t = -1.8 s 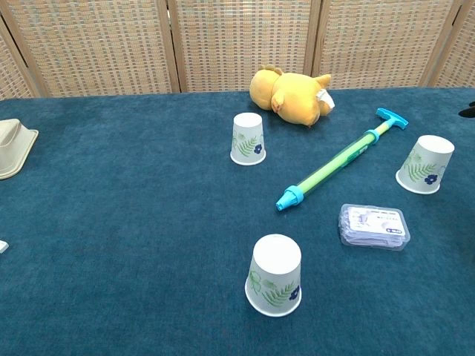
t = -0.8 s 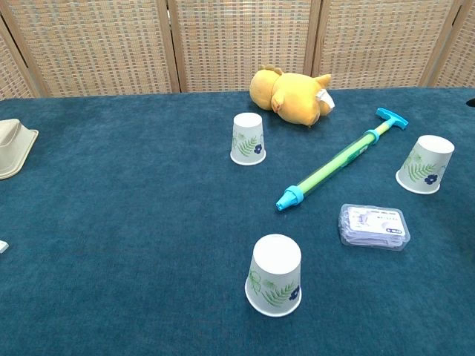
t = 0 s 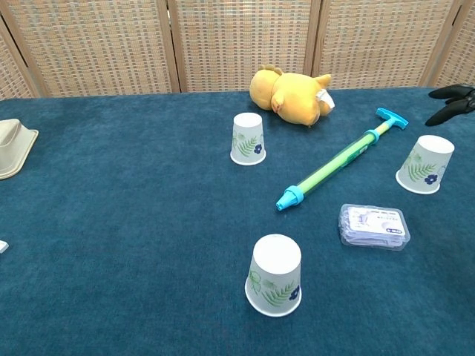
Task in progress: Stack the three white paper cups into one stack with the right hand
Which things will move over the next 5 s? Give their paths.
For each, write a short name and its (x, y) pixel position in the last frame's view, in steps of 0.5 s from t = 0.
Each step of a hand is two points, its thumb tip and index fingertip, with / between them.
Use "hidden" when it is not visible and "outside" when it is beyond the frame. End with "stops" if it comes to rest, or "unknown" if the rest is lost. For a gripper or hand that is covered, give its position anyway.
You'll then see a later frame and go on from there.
white paper cup with leaf print: (274, 275) (274, 275) (274, 275) (274, 275) (274, 275) (277, 277) (284, 246) (277, 171) (257, 125) (243, 105) (245, 100)
right robot hand: (474, 199)/(426, 125) (423, 249)/(364, 185) (365, 266)/(313, 202) (332, 270)/(286, 210) (309, 281)/(267, 224) (294, 289)/(263, 237) (294, 258)/(276, 214) (284, 180)/(271, 139) (258, 132)/(251, 96) (243, 111)/(239, 78) (243, 106)/(240, 74)

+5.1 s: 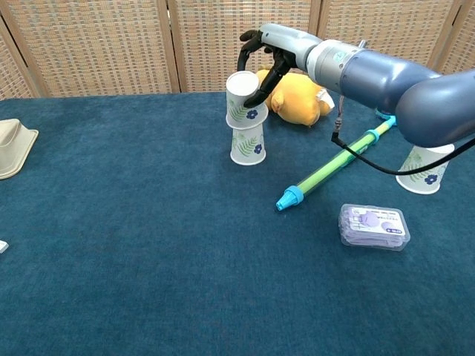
white paper cup with leaf print: (246, 100) (253, 125) (253, 131) stops
white paper cup with leaf print: (425, 165) (425, 165) (425, 165) (425, 165) (425, 165) (425, 165) (420, 159) (385, 131) (316, 91) (260, 99) (261, 99)
right robot hand: (244, 105)/(240, 74) (258, 124)/(241, 85) (291, 103)/(272, 58) (376, 99)/(358, 66) (436, 147)/(410, 108) (436, 159)/(415, 127) (431, 161)/(418, 133) (397, 133)/(385, 103) (327, 93)/(314, 59) (269, 102)/(257, 71) (268, 102)/(257, 73)

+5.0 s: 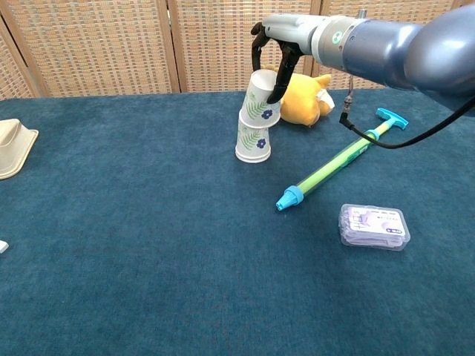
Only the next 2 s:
white paper cup with leaf print: (261, 99) (257, 99) (254, 117) (253, 128) (253, 128)
right robot hand: (268, 102)/(257, 73) (263, 103)/(253, 73) (275, 104)/(255, 59) (340, 130)/(311, 66) (427, 169)/(393, 90)

